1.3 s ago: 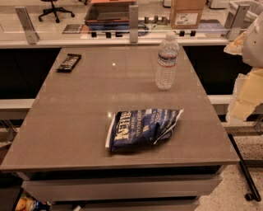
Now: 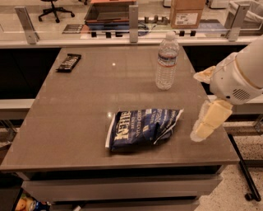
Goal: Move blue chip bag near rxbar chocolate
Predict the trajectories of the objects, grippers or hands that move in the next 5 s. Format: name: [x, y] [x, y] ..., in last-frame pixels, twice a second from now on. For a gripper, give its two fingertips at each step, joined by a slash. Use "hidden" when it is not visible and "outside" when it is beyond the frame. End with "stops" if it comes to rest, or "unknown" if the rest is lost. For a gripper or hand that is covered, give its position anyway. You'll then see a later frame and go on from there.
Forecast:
blue chip bag: [142, 129] [142, 129] [142, 129] [142, 129] [143, 129] [142, 127] [143, 125] [143, 120] [138, 103] [132, 87] [126, 74]
robot gripper: [194, 76]/[195, 138] [175, 83]/[176, 145] [161, 90]/[162, 151] [154, 97]/[155, 151] [147, 108]/[148, 141] [147, 112]/[146, 135] [148, 113]/[146, 129] [148, 107]/[146, 123] [144, 91]/[142, 106] [138, 75]/[135, 90] [132, 62]/[129, 76]

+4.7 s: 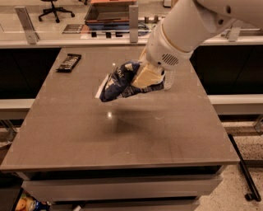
blue chip bag: [129, 82] [125, 70] [121, 60] [117, 55] [112, 51] [106, 48] [100, 45] [95, 49] [90, 53] [91, 56] [97, 65]
robot gripper: [136, 70]/[133, 84] [130, 59]/[127, 72] [125, 50]/[122, 63] [121, 45]/[118, 57] [116, 42]/[114, 53] [110, 40]/[108, 51] [105, 38]/[103, 48] [99, 42]/[98, 52] [94, 46]/[92, 55] [93, 46]/[91, 58] [95, 44]/[90, 63]

